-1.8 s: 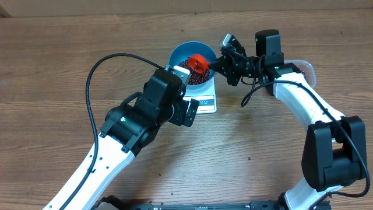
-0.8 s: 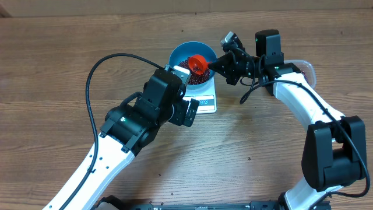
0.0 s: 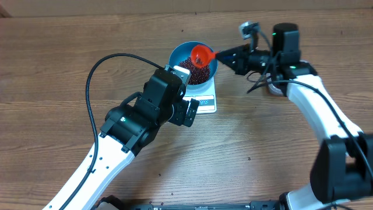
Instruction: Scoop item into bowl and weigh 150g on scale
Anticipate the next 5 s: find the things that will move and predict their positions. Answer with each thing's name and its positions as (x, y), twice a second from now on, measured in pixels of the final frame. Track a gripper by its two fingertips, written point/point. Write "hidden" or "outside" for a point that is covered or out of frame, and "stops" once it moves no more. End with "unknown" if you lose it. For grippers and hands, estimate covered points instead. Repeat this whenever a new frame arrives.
red scoop with blue handle tip: (207, 56) (258, 44) (297, 56) hidden hidden (299, 82) (293, 81) (286, 81) (286, 86) (289, 83) (290, 84)
robot's right gripper: (218, 56)/(218, 56) (272, 47)/(272, 47) (305, 59)/(305, 59) (305, 74)/(305, 74) (304, 73)/(304, 73) (303, 72)/(303, 72) (294, 81)/(295, 82) (287, 73)/(301, 98) (286, 86)/(302, 110) (290, 85)/(307, 108) (284, 83)/(307, 94)

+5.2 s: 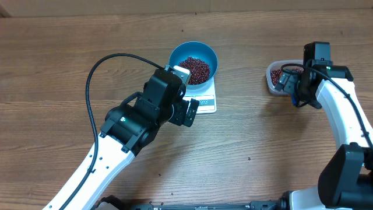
robot's left gripper: (163, 92)/(193, 103) (163, 92)/(193, 103) (163, 92)/(193, 103) (163, 92)/(193, 103) (163, 92)/(193, 103) (169, 112)/(197, 112) (169, 114)/(196, 111) (169, 114)/(196, 112) (169, 114)/(196, 112) (169, 114)/(196, 112) (164, 98)/(194, 95)
robot's right gripper: (282, 86)/(309, 98) (289, 87)/(318, 95) (290, 85)/(323, 92) stops

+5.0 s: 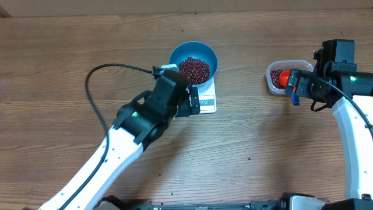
robot's left gripper: (164, 98)/(194, 95) (145, 81)/(178, 79) (116, 98)/(147, 99) (111, 115)/(143, 119) (105, 123)/(135, 123) stops
robot's right gripper: (290, 85)/(323, 92) (290, 85)/(323, 92) (290, 85)/(322, 92) (290, 85)/(322, 92) (290, 85)/(322, 92) (290, 85)/(322, 92) (290, 85)/(322, 92) (290, 85)/(322, 92) (290, 79)/(323, 86) (287, 73)/(319, 80) (288, 92)/(321, 95)

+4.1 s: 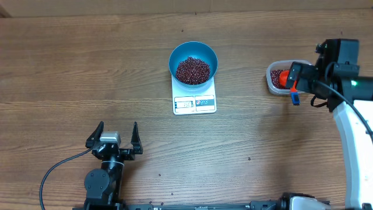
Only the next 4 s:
robot's right gripper: (291, 74)/(323, 82) (288, 74)/(320, 80) (288, 96)/(321, 100) (284, 110)/(316, 112) (278, 115)/(311, 115) (271, 119)/(304, 114) stops

